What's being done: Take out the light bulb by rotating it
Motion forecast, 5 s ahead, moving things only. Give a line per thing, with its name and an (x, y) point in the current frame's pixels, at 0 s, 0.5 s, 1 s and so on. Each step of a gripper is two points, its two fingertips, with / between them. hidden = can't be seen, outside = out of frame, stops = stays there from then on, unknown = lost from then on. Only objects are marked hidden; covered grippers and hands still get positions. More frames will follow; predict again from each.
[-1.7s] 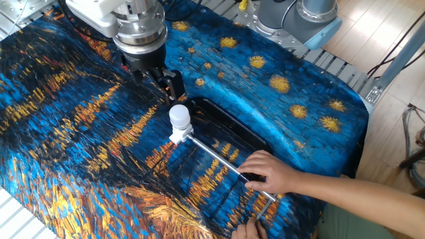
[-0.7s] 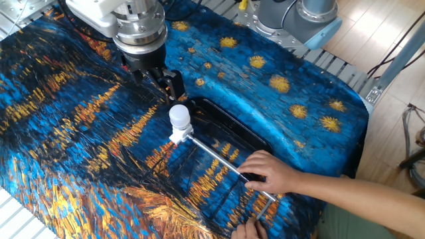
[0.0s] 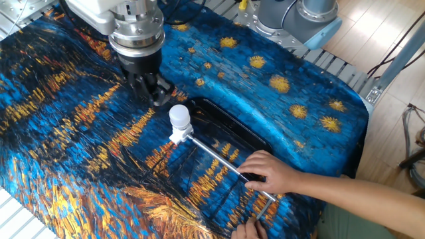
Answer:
gripper: (150, 101)/(150, 101) (146, 106)/(145, 106) (148, 107)/(148, 107) (150, 108)/(149, 107) (151, 107)/(150, 107) (152, 107)/(152, 107) (166, 97)/(160, 93) (178, 91)/(177, 91) (193, 91)/(175, 82) (206, 83)/(178, 73) (207, 80)/(177, 71)

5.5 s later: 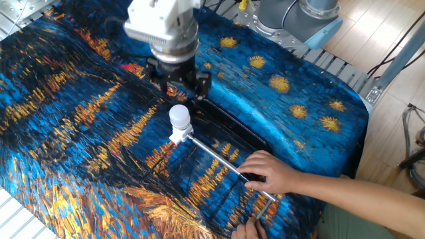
gripper: (198, 100)/(168, 92) (193, 109)/(165, 101) (192, 114)/(163, 107) (191, 117)/(163, 110) (199, 113)/(168, 111) (200, 109)/(169, 112) (196, 111)/(167, 111) (192, 115)/(168, 109) (190, 117)/(169, 109) (190, 120)/(172, 111) (187, 121)/(173, 114)

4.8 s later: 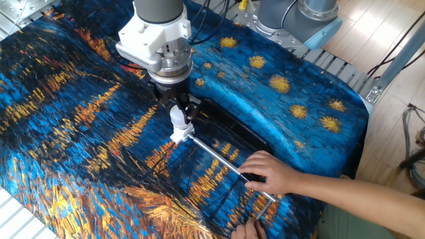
gripper: (188, 121)/(172, 113) (185, 121)/(174, 115) (179, 117)/(177, 116) (178, 115)/(178, 115) (180, 116)/(179, 116) (180, 116)/(180, 115) (180, 118)/(180, 118) (179, 118)/(179, 118) (179, 117)/(178, 117) (178, 118)/(177, 118) (176, 120)/(176, 120)

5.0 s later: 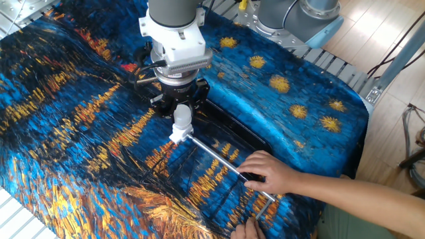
gripper: (176, 120)/(176, 120) (177, 120)/(171, 122) (181, 114)/(161, 122) (182, 110)/(157, 122) (189, 102)/(162, 110) (198, 104)/(173, 103) (196, 110)/(172, 105) (194, 115)/(171, 108) (193, 117)/(171, 110) (190, 118)/(171, 112) (186, 118)/(174, 113)

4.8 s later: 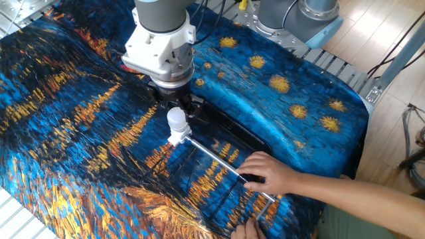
gripper: (188, 119)/(172, 113) (183, 117)/(176, 114) (177, 118)/(176, 118) (173, 120)/(172, 120) (168, 120)/(168, 120) (176, 121)/(161, 119) (179, 121)/(159, 119) (182, 121)/(160, 119) (186, 122)/(163, 120) (182, 123)/(168, 122) (175, 123)/(173, 122)

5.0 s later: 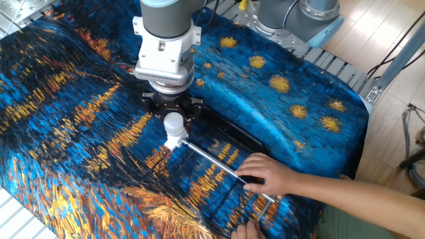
gripper: (176, 123)/(173, 122) (173, 123)/(172, 123) (168, 122)/(168, 122) (162, 124)/(162, 125) (159, 130)/(157, 131) (167, 122)/(147, 133) (168, 116)/(145, 129) (184, 109)/(158, 112) (192, 115)/(169, 110) (192, 120)/(171, 113) (190, 119)/(169, 111)

